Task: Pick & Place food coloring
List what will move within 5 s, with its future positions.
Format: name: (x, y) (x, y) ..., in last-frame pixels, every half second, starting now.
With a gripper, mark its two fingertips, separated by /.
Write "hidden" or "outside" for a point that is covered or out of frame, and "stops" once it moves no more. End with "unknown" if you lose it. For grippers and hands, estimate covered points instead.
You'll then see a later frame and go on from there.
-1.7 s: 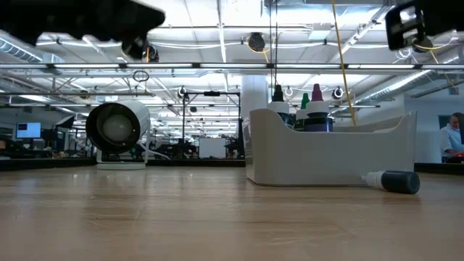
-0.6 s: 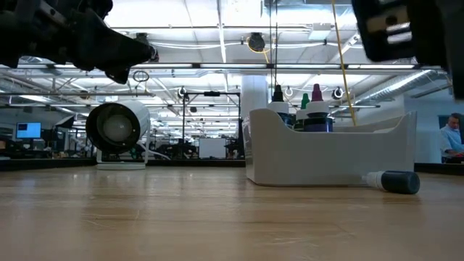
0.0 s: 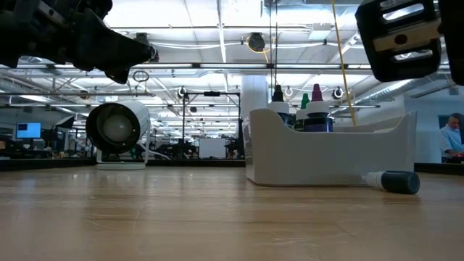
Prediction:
orange food coloring bottle: hidden hidden hidden hidden hidden hidden hidden hidden hidden (404, 22) (380, 66)
robot's left gripper: (153, 54)/(149, 50) (153, 54)/(149, 50) (153, 54)/(149, 50) (153, 54)/(149, 50) (153, 54)/(149, 50) (135, 39)/(127, 35) (138, 42)/(131, 37) (138, 42)/(131, 37) (128, 43)/(120, 38) (129, 24)/(120, 21) (129, 26)/(121, 22)
robot's right gripper: outside outside outside outside outside outside outside outside outside outside (335, 69)/(334, 71)

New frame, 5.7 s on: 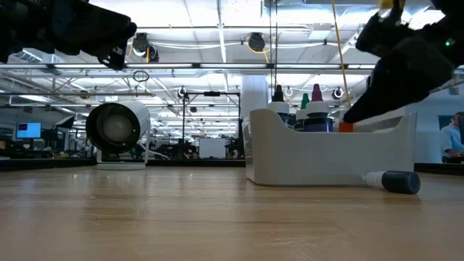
orange food coloring bottle: (347, 128) (337, 128) (337, 127) (340, 132) (342, 136) hidden hidden hidden hidden hidden hidden
robot's left gripper: (137, 26)/(131, 21) (144, 36)/(139, 30) outside outside outside outside outside outside (134, 16)/(128, 9) (125, 4)/outside outside
robot's right gripper: (343, 118)/(343, 119) (329, 119)/(330, 119) (333, 120)/(333, 120) (341, 127)/(341, 127) (335, 126)/(336, 127) (338, 132)/(339, 132) (337, 136)/(338, 136) (336, 134)/(337, 134) (351, 90)/(347, 94) outside/(446, 29) (425, 127)/(420, 128)

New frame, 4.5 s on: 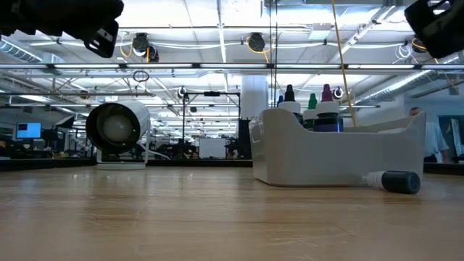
small dark bottle with white cap: (392, 181) (392, 181) (392, 181) (385, 180) (381, 179) (381, 179) (381, 179) (381, 179) (380, 179) (378, 179) (376, 179)
white plastic bin of bottles: (337, 150) (337, 150) (337, 150) (335, 150) (334, 150) (334, 150) (334, 150) (331, 150) (328, 150) (324, 150) (320, 150)
robot's left gripper: (125, 4)/outside outside outside outside outside outside outside outside outside outside outside
robot's right gripper: outside/(446, 29) (425, 127)/(420, 128) (387, 162)/(391, 160) (391, 197)/(398, 191) (427, 161)/(415, 150) (404, 159)/(394, 146) (397, 162)/(387, 144) (396, 178)/(387, 160) (397, 189)/(387, 170) (395, 191)/(382, 171) (392, 205)/(377, 184)

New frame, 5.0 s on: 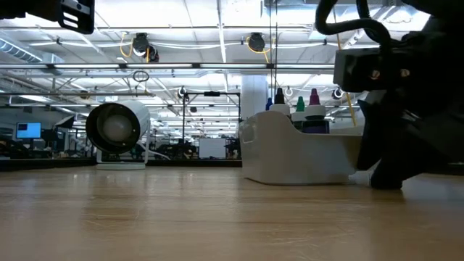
small dark bottle with white cap: (376, 179) hidden hidden (412, 182) (413, 182) (417, 184) hidden hidden hidden (219, 16) (212, 30)
robot's left gripper: outside outside outside outside outside outside outside outside outside (208, 46)/(208, 7) (212, 57)/(213, 25)
robot's right gripper: (392, 205)/(377, 184) (435, 235)/(413, 215) (443, 183)/(418, 175) (413, 69)/(385, 74) (445, 174)/(411, 160) (428, 205)/(403, 191) (430, 193)/(418, 190) outside (212, 13)/(213, 8) (211, 28)/(212, 20) (200, 38)/(201, 31)

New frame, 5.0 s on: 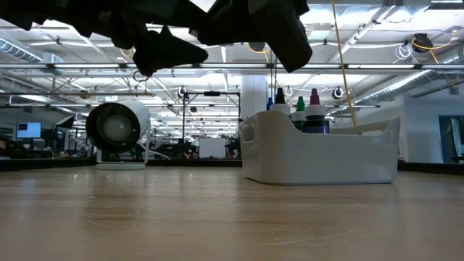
small dark bottle with white cap: (212, 30) (209, 39) (207, 42) (206, 44) hidden hidden hidden (194, 0) (199, 1) (212, 2) (224, 1)
robot's left gripper: (212, 57)/(213, 25) (214, 46)/(212, 31) (213, 47)/(211, 38) (206, 45)/(202, 39) outside outside outside outside outside (198, 3)/outside (197, 23)/outside
robot's right gripper: (200, 38)/(201, 31) (199, 40)/(201, 32) (201, 43)/(203, 34) (232, 10)/outside outside outside outside (199, 3)/outside (210, 3)/outside outside (233, 3)/outside

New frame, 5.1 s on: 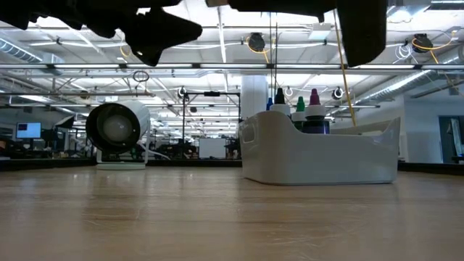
small dark bottle with white cap: (224, 0) hidden hidden (347, 59) (355, 120) hidden hidden hidden hidden hidden hidden
robot's left gripper: (202, 27)/outside (200, 51)/(166, 5) (198, 58)/(164, 13) (195, 66)/(162, 27) (195, 66)/(164, 22) (198, 58)/(168, 6) (198, 58)/(167, 7) (198, 58)/(166, 9) (193, 91)/(173, 77) (219, 126)/(219, 126) (222, 133)/(222, 133)
robot's right gripper: outside outside outside (352, 64)/(347, 66) (364, 120)/(359, 121) (358, 152)/(353, 152) (361, 154)/(354, 153) (366, 129)/(357, 129) (368, 91)/(367, 91) (405, 122)/(405, 122) (385, 149)/(385, 149)

